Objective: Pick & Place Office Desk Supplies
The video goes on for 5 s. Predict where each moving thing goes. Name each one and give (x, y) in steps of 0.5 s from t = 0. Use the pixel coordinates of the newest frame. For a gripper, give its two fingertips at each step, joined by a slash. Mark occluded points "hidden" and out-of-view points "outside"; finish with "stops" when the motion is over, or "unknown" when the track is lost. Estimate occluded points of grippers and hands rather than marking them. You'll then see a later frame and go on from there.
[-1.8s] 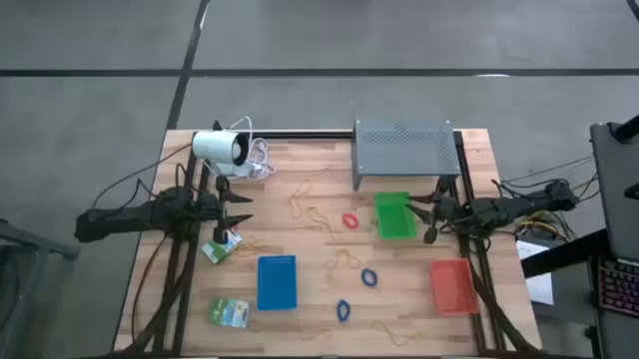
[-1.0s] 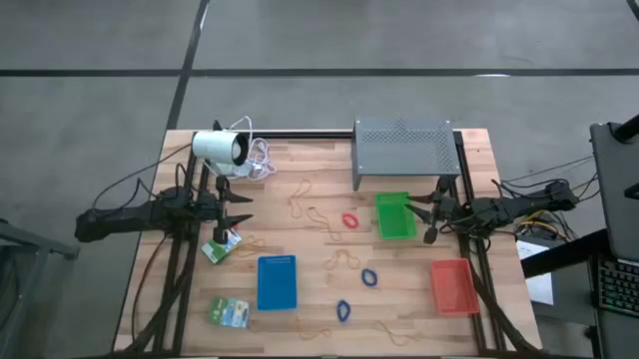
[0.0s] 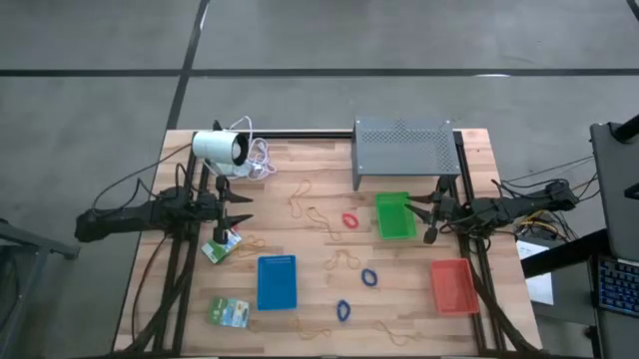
robot's right gripper: (405, 204)/(406, 199) (405, 204)/(406, 199) (405, 204)/(407, 198) (406, 203)/(407, 197) (414, 193)/(416, 187) (388, 191)/(390, 186) (346, 193)/(346, 187) (326, 203)/(325, 197) (319, 203)/(315, 197) (306, 195)/(302, 189) (304, 198)/(301, 192)

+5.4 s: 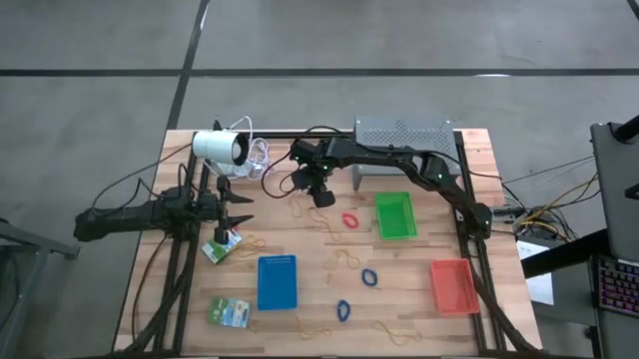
yellow rubber band: (299, 198) (299, 198) (299, 198) (299, 198) (299, 198) (302, 193) (307, 183) (312, 173) (342, 176) (388, 186) (390, 198)
robot's right gripper: (307, 195)/(305, 189) (305, 193)/(303, 188) (306, 196)/(304, 191) (307, 200)/(306, 197) (306, 198)/(306, 198) (301, 192)/(301, 192) (301, 179)/(301, 179) (317, 166)/(317, 166) (357, 174)/(357, 174) (392, 181)/(392, 181) (408, 194)/(408, 194)

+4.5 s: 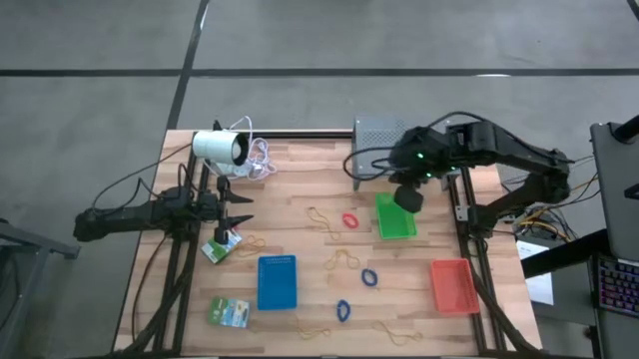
yellow rubber band: (388, 186) (390, 198) (393, 209) (392, 216) stops
robot's right gripper: (392, 181)/(392, 181) (408, 194)/(408, 194) (407, 206)/(407, 206) (400, 215)/(400, 215) (397, 222)/(397, 222) (394, 224)/(395, 220) (393, 226)/(396, 218) (390, 208)/(393, 202) (362, 214)/(365, 208) (334, 224)/(339, 217) (326, 232)/(331, 224)

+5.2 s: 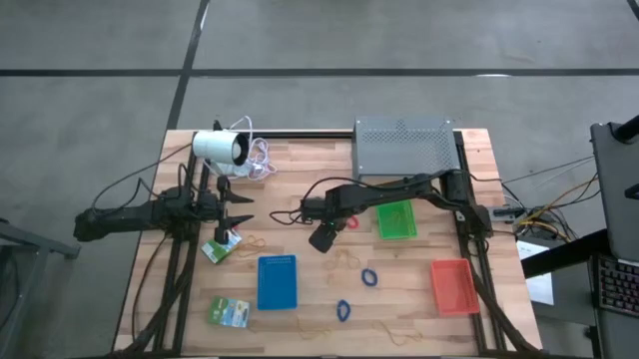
robot's right gripper: (327, 233)/(331, 227) (327, 235)/(331, 229) (326, 236)/(330, 231) (331, 234)/(331, 233) (327, 232)/(327, 232) (323, 218)/(323, 218) (344, 201)/(344, 201) (385, 202)/(385, 202) (410, 202)/(410, 202) (409, 209)/(409, 209) (401, 213)/(401, 213)

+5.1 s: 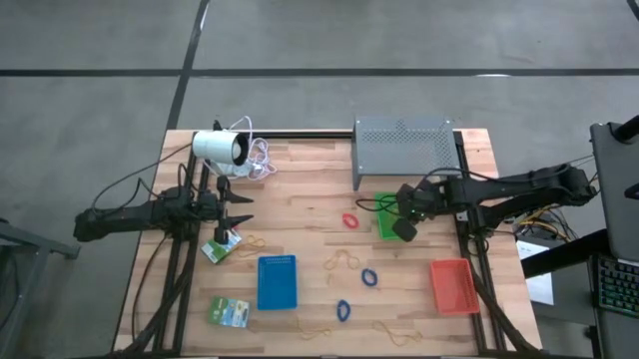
robot's right gripper: (399, 214)/(399, 214) (398, 219)/(398, 219) (394, 222)/(394, 222) (393, 222)/(395, 220) (392, 226)/(396, 221) (389, 217)/(393, 211) (373, 219)/(376, 213) (350, 243)/(354, 237) (348, 255)/(352, 249) (345, 259)/(349, 253) (343, 260)/(348, 254)

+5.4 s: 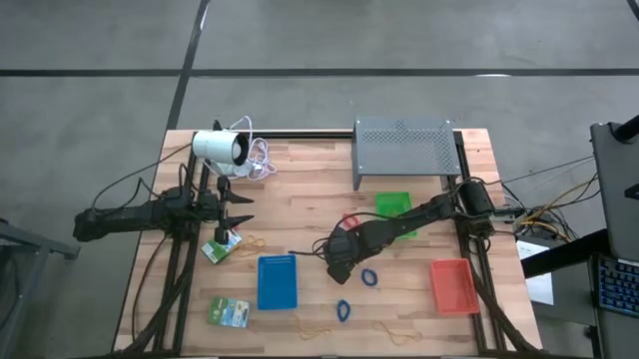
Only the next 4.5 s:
yellow rubber band: (341, 262) (341, 262) (341, 262) hidden hidden hidden (398, 209) (395, 212) (390, 215) (391, 216)
robot's right gripper: (343, 261)/(347, 255) (344, 258)/(346, 256) (346, 256)/(346, 255) (352, 241)/(352, 241) (376, 222)/(376, 222) (401, 208)/(401, 208) (409, 196)/(409, 196) (404, 201)/(404, 201) (399, 214)/(399, 214) (395, 217)/(395, 217)

